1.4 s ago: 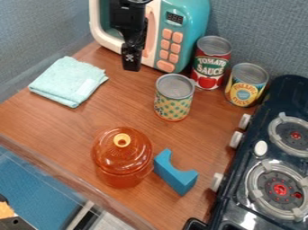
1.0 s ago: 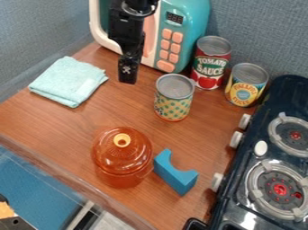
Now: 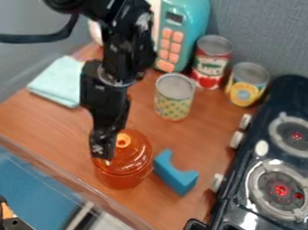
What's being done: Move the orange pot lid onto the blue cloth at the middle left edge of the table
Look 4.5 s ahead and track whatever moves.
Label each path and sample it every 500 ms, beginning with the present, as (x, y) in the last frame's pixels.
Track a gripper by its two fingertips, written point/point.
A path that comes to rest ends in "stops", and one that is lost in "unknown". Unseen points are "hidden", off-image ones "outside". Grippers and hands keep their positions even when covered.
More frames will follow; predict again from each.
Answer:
orange pot lid: (122, 150) (122, 150) (122, 150) (122, 149) (109, 124) (74, 84) (62, 88) (57, 86) stops
black robot gripper: (101, 158)/(115, 133) (111, 158)/(123, 134) (116, 155)/(127, 133) (115, 153)/(124, 137) (103, 124)/(111, 113) (72, 82)/(75, 73) (63, 86)/(61, 77) (60, 84)/(56, 75) (61, 84)/(55, 73) (63, 86)/(55, 72)

